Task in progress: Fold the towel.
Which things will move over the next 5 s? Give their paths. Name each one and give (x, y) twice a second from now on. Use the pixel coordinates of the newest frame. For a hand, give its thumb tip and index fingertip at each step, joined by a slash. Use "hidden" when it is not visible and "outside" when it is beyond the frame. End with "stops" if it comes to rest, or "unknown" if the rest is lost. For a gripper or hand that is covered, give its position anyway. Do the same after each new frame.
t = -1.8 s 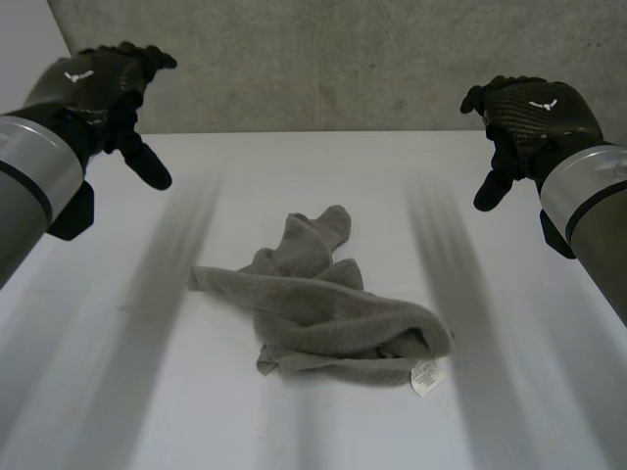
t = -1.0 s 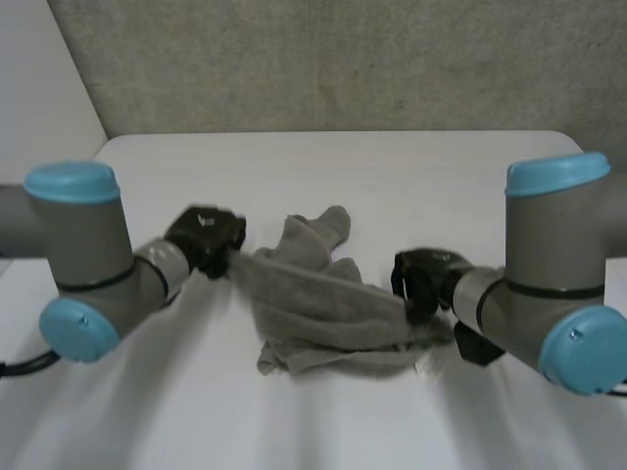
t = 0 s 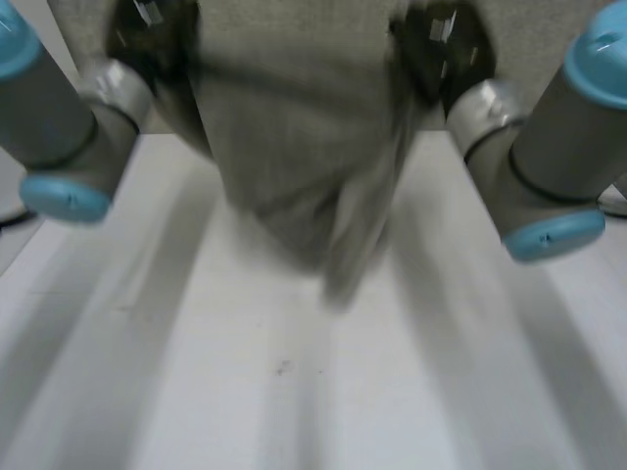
gray towel: (299, 152) (309, 220) (318, 242) (322, 248) (316, 263) (308, 281) (299, 299) (338, 328) (338, 328) (304, 311) (314, 279)
left robot hand: (176, 83)/(192, 61) (184, 255)/(205, 229) (174, 271)/(205, 235) (174, 270)/(204, 234) (164, 242)/(193, 210) (152, 207)/(180, 179) (139, 172)/(167, 149) (165, 227)/(189, 206) (168, 234)/(191, 212) (167, 242)/(191, 219) (175, 244)/(197, 221)
right robot hand: (423, 101)/(402, 64) (411, 258)/(385, 221) (443, 289)/(430, 255) (450, 294)/(433, 253) (483, 266)/(455, 223) (522, 231)/(482, 187) (560, 195)/(509, 150) (482, 317)/(445, 265) (458, 391)/(426, 326) (462, 338)/(438, 289) (463, 305)/(440, 262)

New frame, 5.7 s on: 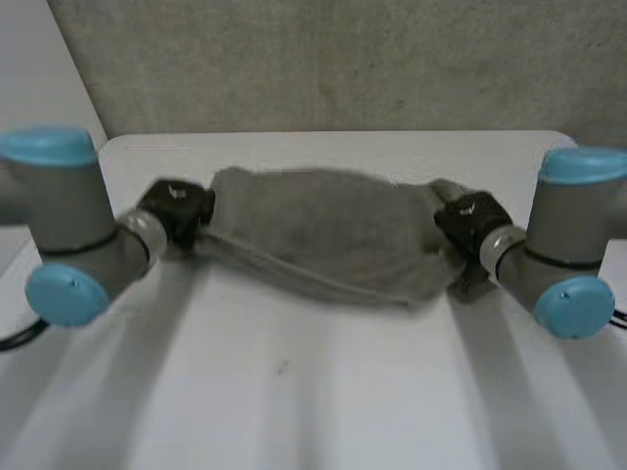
gray towel: (328, 233) (346, 236) (344, 227) (342, 229) (348, 237) (344, 235) (333, 231) (337, 226) (341, 248) (345, 221) (347, 158)
left robot hand: (186, 247)/(205, 223) (192, 228)/(213, 204) (190, 194)/(210, 169) (175, 186)/(193, 162) (169, 200)/(188, 177) (172, 204)/(191, 180) (175, 210)/(193, 186) (170, 210)/(188, 186) (123, 211)/(151, 180) (119, 155)/(149, 123) (138, 112)/(162, 85)
right robot hand: (464, 259)/(442, 225) (438, 287)/(412, 222) (408, 291)/(391, 245) (449, 278)/(439, 239) (506, 301)/(487, 252) (491, 319)/(471, 287) (471, 296)/(453, 258) (506, 214)/(493, 188) (582, 177)/(567, 155) (599, 129)/(578, 115) (582, 86)/(561, 74)

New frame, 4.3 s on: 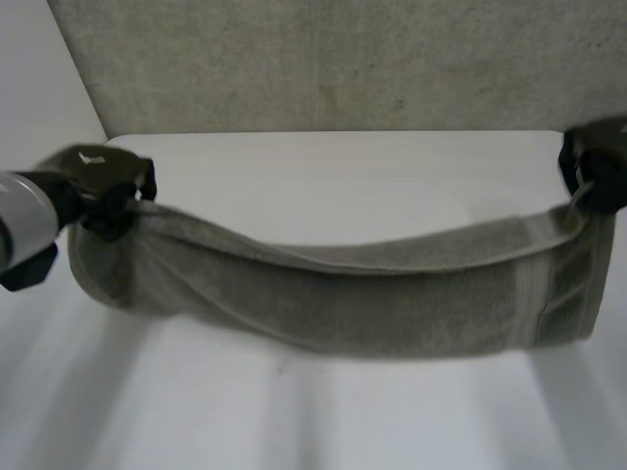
gray towel: (343, 287) (348, 122) (345, 211) (345, 258) (346, 283) (348, 277) (351, 277) (367, 278) (389, 283) (390, 290) (364, 292)
left robot hand: (113, 234)/(147, 200) (127, 37)/(152, 8) (153, 224)/(178, 200) (158, 266)/(187, 241) (163, 262)/(198, 230) (174, 251)/(213, 198) (158, 248)/(197, 171) (166, 274)/(208, 196) (167, 286)/(211, 206) (162, 281)/(204, 199) (179, 273)/(221, 189)
right robot hand: (594, 209)/(573, 191) (607, 10)/(586, 0) (543, 200)/(523, 186) (543, 248)/(525, 234) (553, 247)/(536, 224) (538, 249)/(520, 188) (558, 270)/(535, 206) (577, 291)/(555, 245) (548, 265)/(528, 232) (412, 250)/(385, 206) (375, 321)/(339, 256)

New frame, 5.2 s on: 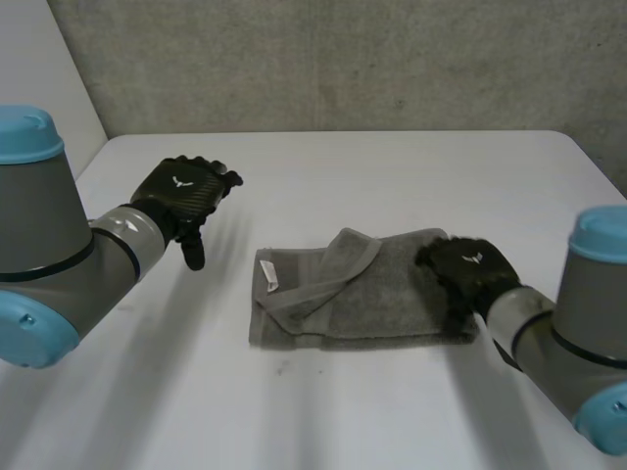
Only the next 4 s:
gray towel: (364, 292) (364, 292) (364, 292) (331, 298) (304, 304) (308, 306) (308, 306) (314, 279) (338, 171)
left robot hand: (196, 265)/(239, 181) (312, 277)/(348, 188) (329, 292)/(356, 215) (246, 285)/(261, 203) (196, 287)/(204, 202) (274, 324)/(294, 243) (235, 265)/(250, 165) (157, 183)/(168, 56) (167, 167)/(178, 26)
right robot hand: (451, 329)/(418, 260) (472, 351)/(449, 296) (477, 340)/(453, 302) (358, 344)/(321, 297) (279, 344)/(237, 287) (363, 324)/(340, 252) (398, 254)/(375, 170) (506, 170)/(501, 62) (506, 171)/(501, 63)
human hand: outside outside outside outside outside outside outside (362, 215)/(347, 202) (330, 59)/(328, 50)

